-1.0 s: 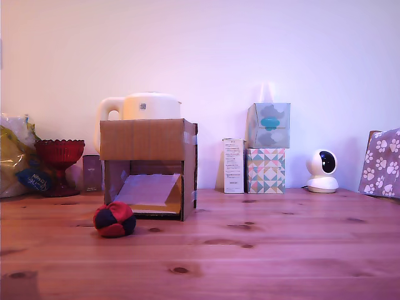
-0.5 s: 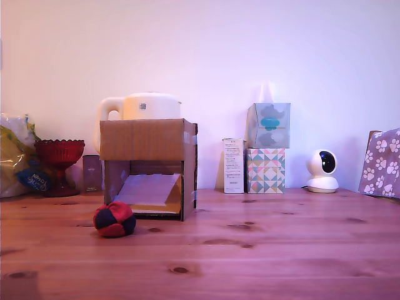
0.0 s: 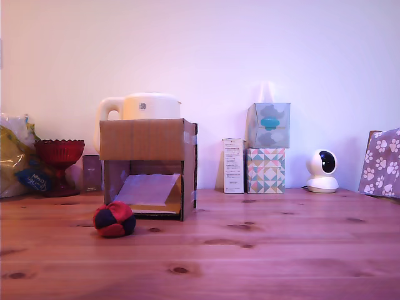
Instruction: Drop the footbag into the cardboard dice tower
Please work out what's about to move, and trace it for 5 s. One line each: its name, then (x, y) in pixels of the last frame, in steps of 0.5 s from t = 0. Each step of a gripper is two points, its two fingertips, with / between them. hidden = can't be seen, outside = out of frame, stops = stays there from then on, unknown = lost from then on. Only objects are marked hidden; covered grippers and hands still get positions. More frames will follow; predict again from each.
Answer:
red and black footbag: (114, 220) (114, 220) (114, 220) (114, 220) (114, 220) (115, 219) (121, 173) (128, 117) (134, 60) (149, 94) (140, 172)
gripper: outside (19, 120)/(19, 119) (69, 164)/(69, 164) (82, 181)/(115, 173) (99, 214)/(136, 208) (108, 222)/(119, 221) (111, 148)/(115, 146) (112, 72)/(116, 71) (134, 64)/(138, 62) (155, 104)/(158, 103) (145, 103)/(168, 96)

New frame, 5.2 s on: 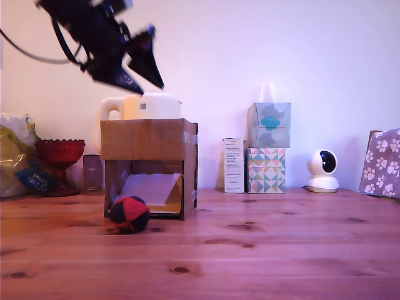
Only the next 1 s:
gripper: (146, 92)/(163, 85) (140, 86)/(140, 86) (99, 122)/(99, 122)

